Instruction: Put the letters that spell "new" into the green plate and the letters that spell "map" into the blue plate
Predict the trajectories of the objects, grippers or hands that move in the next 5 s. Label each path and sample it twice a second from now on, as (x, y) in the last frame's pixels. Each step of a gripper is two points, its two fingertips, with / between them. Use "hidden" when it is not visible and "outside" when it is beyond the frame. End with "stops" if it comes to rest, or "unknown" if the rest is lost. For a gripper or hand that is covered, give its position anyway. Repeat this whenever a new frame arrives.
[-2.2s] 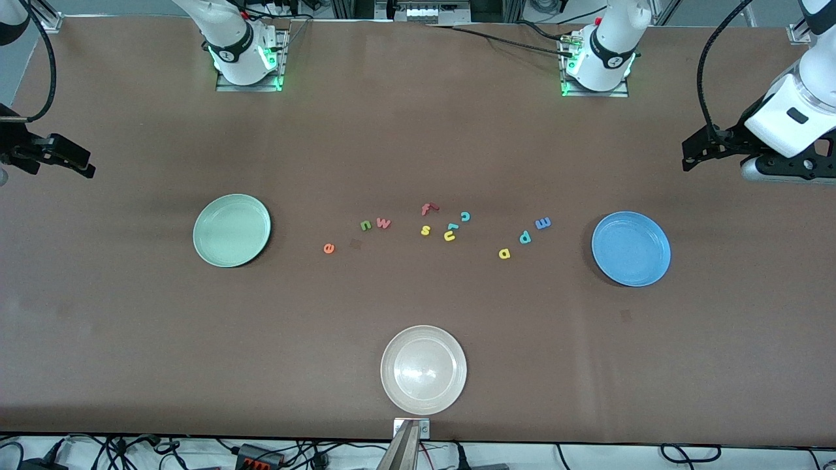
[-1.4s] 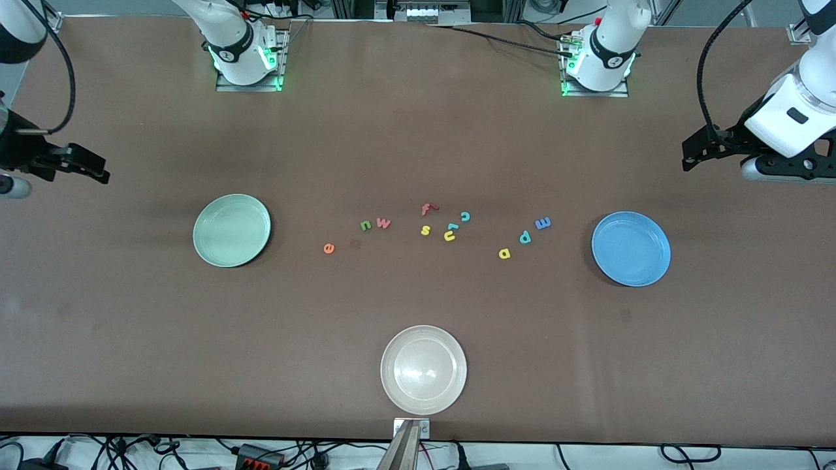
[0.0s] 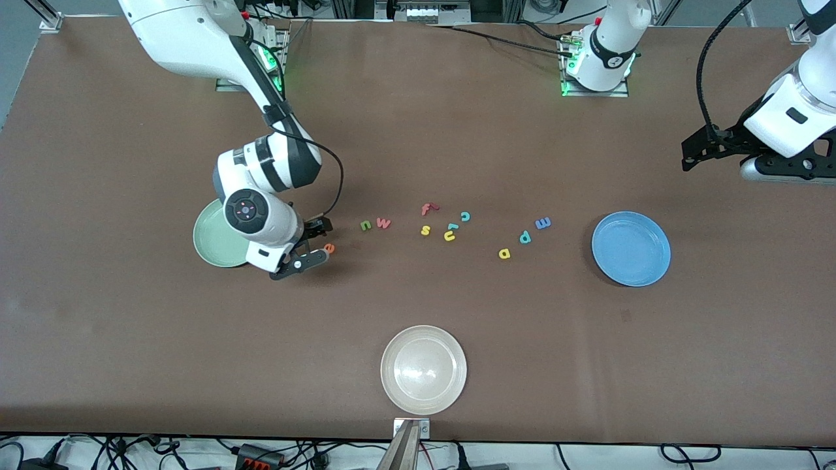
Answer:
orange letter e: (329, 248) (329, 248) (329, 248) (329, 248) (329, 248) hidden hidden hidden hidden (238, 231) (238, 231)
robot's left gripper: (685, 167)/(738, 169) (680, 157)/(732, 160) (659, 158)/(710, 162) (604, 208)/(648, 216) (534, 237)/(571, 249) (498, 251)/(532, 258) (487, 249)/(519, 253) (498, 254)/(511, 256) (516, 250)/(527, 251) (615, 248)/(627, 249) (602, 248)/(614, 250)
robot's right gripper: (290, 245)/(323, 233) (301, 242)/(330, 239) (309, 242)/(335, 243) (316, 244)/(336, 245) (320, 246)/(335, 247) (319, 250)/(329, 251) (255, 234)/(266, 235) (231, 223)/(241, 224) (226, 232)/(255, 232) (298, 228)/(332, 218) (339, 230)/(361, 220)

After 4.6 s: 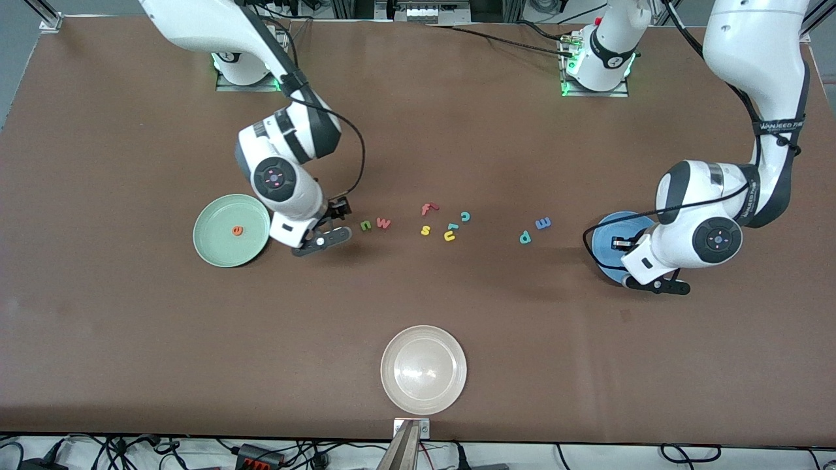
teal letter p: (525, 238) (525, 238) (525, 238) hidden hidden hidden hidden hidden hidden hidden (620, 234)
robot's left gripper: (621, 247)/(633, 248) (600, 249)/(617, 251) (577, 237)/(613, 241) (523, 238)/(556, 237) (509, 236)/(530, 236) (515, 237)/(530, 237) (532, 233)/(542, 232) (621, 235)/(632, 236) (617, 228)/(632, 229) (589, 225)/(625, 229) (540, 205)/(573, 218)
robot's right gripper: (314, 227)/(342, 217) (341, 232)/(363, 223) (356, 227)/(377, 219) (356, 227)/(376, 220) (357, 226)/(375, 220) (359, 226)/(371, 222) (337, 235)/(347, 233) (258, 234)/(268, 234) (246, 218)/(255, 218) (243, 219)/(262, 220) (258, 232)/(295, 229)

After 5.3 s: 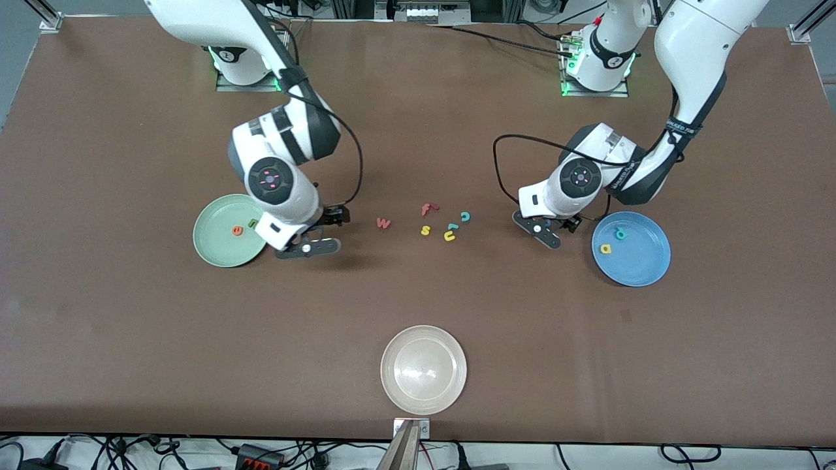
blue letter m: hidden (542, 223) hidden hidden hidden hidden hidden (635, 242) stops
robot's left gripper: (533, 204)/(560, 224) (538, 208)/(561, 229) (540, 217)/(547, 224) (573, 223)/(581, 229) (636, 228)/(646, 233) (637, 232)/(665, 244) (651, 219)/(696, 233) (682, 197)/(733, 211) (699, 173)/(752, 179) (694, 174)/(746, 171) (692, 176)/(743, 174)
robot's right gripper: (302, 227)/(339, 223) (336, 231)/(364, 209) (364, 238)/(379, 214) (381, 232)/(392, 211) (380, 233)/(389, 213) (382, 233)/(389, 218) (378, 234)/(382, 226) (292, 239)/(300, 231) (224, 219)/(233, 213) (221, 212)/(230, 206) (232, 215)/(241, 210)

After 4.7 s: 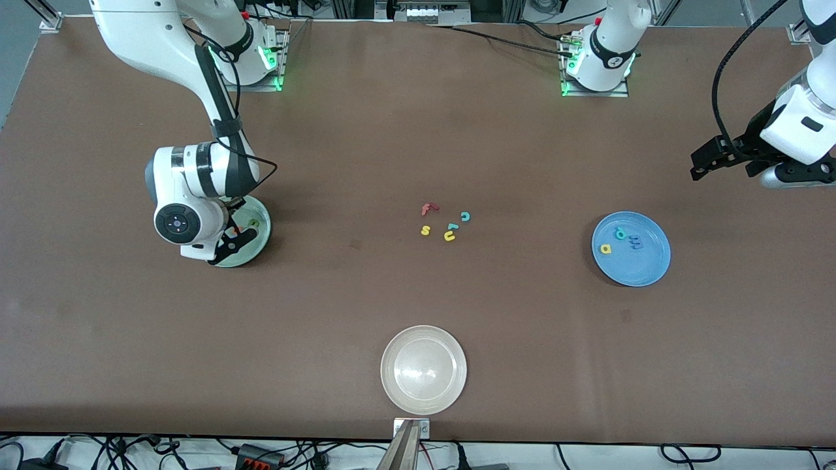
robot's right gripper: (224, 213)/(233, 207) (233, 216)/(241, 211) (228, 221)/(248, 209) (214, 227)/(245, 210) (193, 230)/(230, 223) (163, 224)/(202, 232) (64, 208)/(114, 216) (6, 190)/(58, 200) (18, 174)/(68, 182) (26, 157)/(76, 163) (38, 141)/(86, 146)

